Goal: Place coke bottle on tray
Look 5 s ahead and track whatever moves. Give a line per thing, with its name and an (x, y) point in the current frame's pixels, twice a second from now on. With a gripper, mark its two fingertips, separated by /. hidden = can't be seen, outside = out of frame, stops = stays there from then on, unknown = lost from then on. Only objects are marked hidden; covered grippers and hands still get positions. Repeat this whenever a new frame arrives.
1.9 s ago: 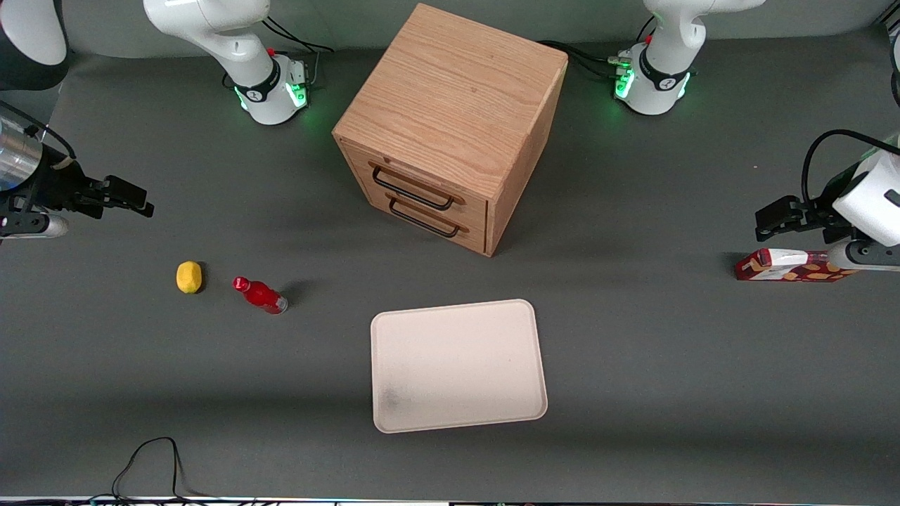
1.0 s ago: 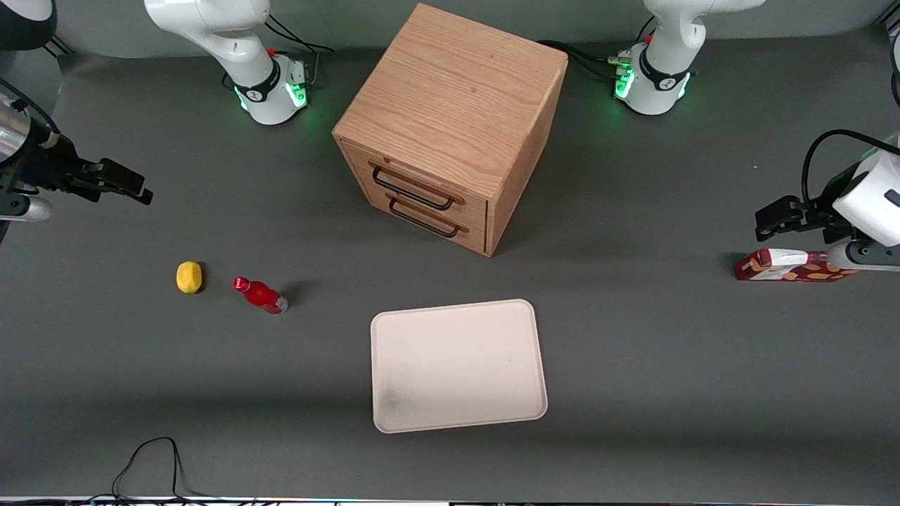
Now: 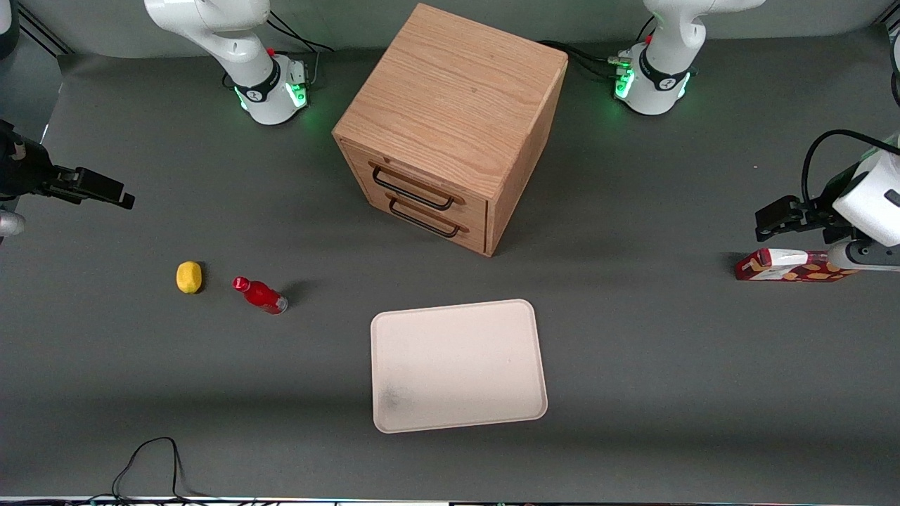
red coke bottle: (262, 295) (262, 295) (262, 295) (262, 295) (262, 295) (262, 295) (262, 295) (262, 295) (262, 295) (264, 294) (242, 280)
gripper: (85, 199)/(132, 204) (73, 205)/(122, 210) (112, 260)/(165, 262) (138, 287)/(189, 288) (172, 287)/(218, 287) (205, 276)/(246, 275) (218, 282)/(257, 280) (223, 285)/(260, 284) (240, 286)/(257, 285) (242, 286)/(255, 286) (223, 273)/(237, 272)

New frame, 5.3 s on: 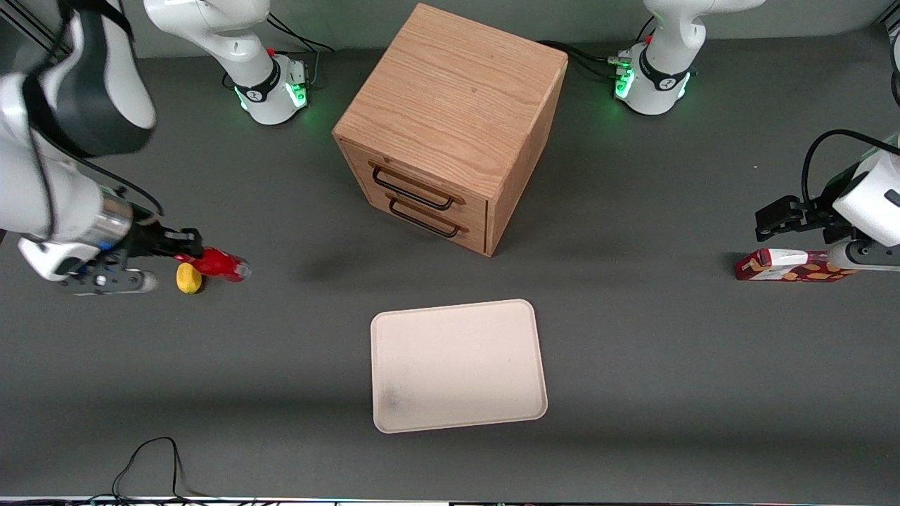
red coke bottle: (215, 263) (168, 249) (224, 285) (292, 333) (339, 373) (365, 393) (377, 398) (384, 401) stops
gripper: (185, 254)/(201, 254) (129, 240)/(147, 239) (191, 277)/(208, 277) (270, 327)/(286, 327) (322, 366)/(338, 365) (349, 384)/(364, 383) (361, 384)/(376, 382) (362, 388)/(380, 386) (346, 390)/(391, 384) (316, 368)/(363, 364) (210, 313)/(260, 312)

